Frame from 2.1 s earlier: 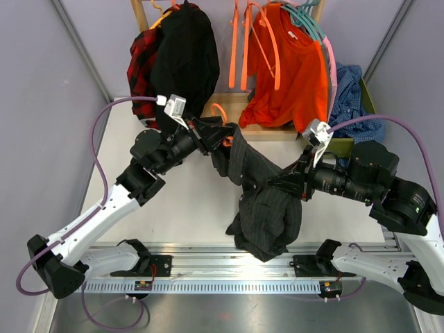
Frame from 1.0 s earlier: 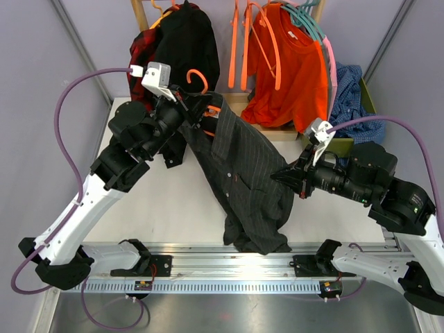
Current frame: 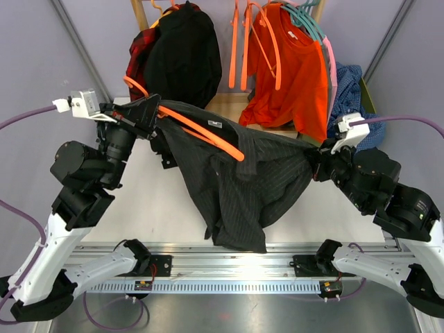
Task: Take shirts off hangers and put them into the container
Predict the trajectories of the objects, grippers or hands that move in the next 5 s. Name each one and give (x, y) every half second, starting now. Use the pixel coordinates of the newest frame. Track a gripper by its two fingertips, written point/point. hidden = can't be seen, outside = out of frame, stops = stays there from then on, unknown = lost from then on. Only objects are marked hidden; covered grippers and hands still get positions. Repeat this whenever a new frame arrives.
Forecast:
dark pinstriped shirt: (236, 170) (241, 193) (247, 198) (253, 201) stops
orange plastic hanger: (184, 125) (221, 162) (217, 174) (223, 181) (225, 173) (229, 168) (238, 162) (252, 133) (307, 91) (331, 70) (299, 65)
robot's left gripper: (155, 93)/(155, 93) (216, 141)/(216, 141) (209, 140)/(209, 140) (214, 155)/(214, 155) (218, 146)/(218, 146) (223, 142)/(223, 142) (221, 139)/(240, 145) (182, 143)/(200, 154) (181, 161)/(200, 168) (182, 162)/(201, 169) (180, 164)/(199, 172)
robot's right gripper: (308, 150)/(308, 150) (281, 159)/(281, 159) (264, 164)/(287, 154) (265, 170)/(286, 157) (246, 193)/(261, 181) (252, 186)/(253, 186) (256, 185)/(258, 184) (275, 161)/(277, 160) (324, 142)/(326, 141) (342, 127)/(345, 126) (309, 117)/(311, 116)

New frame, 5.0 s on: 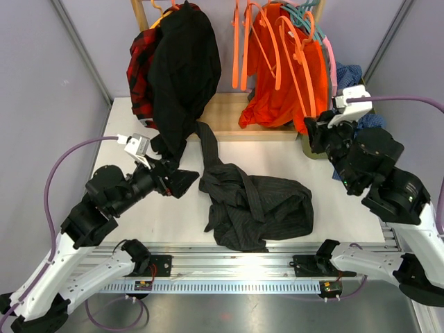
orange plastic hanger: (300, 66) (288, 56) (281, 51) (287, 53) (282, 51) (272, 43) (270, 35) (262, 39) (269, 40) (273, 41) (274, 40)
robot's left gripper: (180, 164)/(199, 172) (175, 167)/(194, 175) (172, 170)/(191, 178) (172, 170)/(191, 178) (176, 169)/(195, 176) (173, 171)/(192, 177) (173, 171)/(192, 178) (170, 172)/(190, 178) (173, 171)/(192, 177) (177, 170)/(196, 177) (171, 174)/(190, 181)
robot's right gripper: (308, 117)/(311, 116) (299, 94)/(302, 94) (285, 72)/(287, 72) (294, 87)/(296, 87) (293, 81)/(295, 81) (286, 70)/(288, 70) (275, 56)/(277, 55) (270, 65)/(272, 64) (281, 94)/(307, 89) (242, 187)/(263, 180) (227, 197)/(248, 191)

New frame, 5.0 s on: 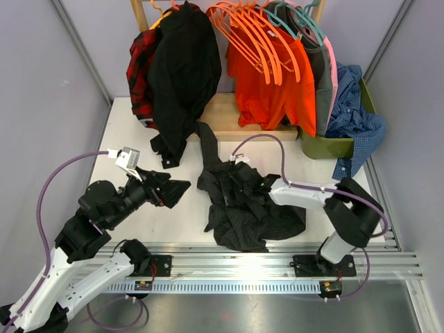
dark pinstriped shirt: (246, 203) (250, 205) (260, 208) (310, 191) (363, 153) (388, 103) (387, 68) (375, 62) (354, 80) (349, 90) (348, 96)
robot's left gripper: (171, 174)/(190, 181) (170, 181)/(189, 188) (170, 186)/(188, 193) (177, 182)/(194, 189) (182, 178)/(199, 186) (173, 176)/(190, 186) (168, 177)/(185, 187) (165, 179)/(183, 187) (176, 179)/(194, 185) (172, 180)/(189, 188) (170, 185)/(186, 193)
robot's right gripper: (226, 198)/(247, 192) (228, 194)/(240, 192) (256, 193)/(258, 194) (336, 171)/(338, 173) (391, 150)/(393, 153) (436, 57)/(439, 61) (416, 6)/(418, 8) outside (349, 76)/(351, 77) (332, 104)/(333, 106) (331, 109)/(333, 111)

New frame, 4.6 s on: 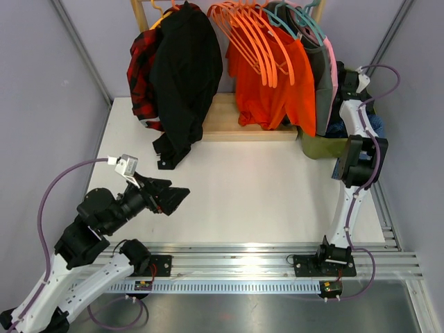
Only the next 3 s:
dark pinstriped shirt: (349, 92) (347, 97) (348, 100) (351, 97) stops
robot's left gripper: (172, 181)/(189, 189) (169, 186)/(185, 194) (168, 188)/(184, 196) (172, 186)/(189, 193) (175, 183)/(191, 190) stops
robot's right gripper: (331, 106)/(333, 108) (333, 109)/(334, 111) (339, 94)/(356, 111) (304, 83)/(327, 90) (238, 150)/(255, 141) (227, 176)/(246, 162) (225, 178)/(243, 163)

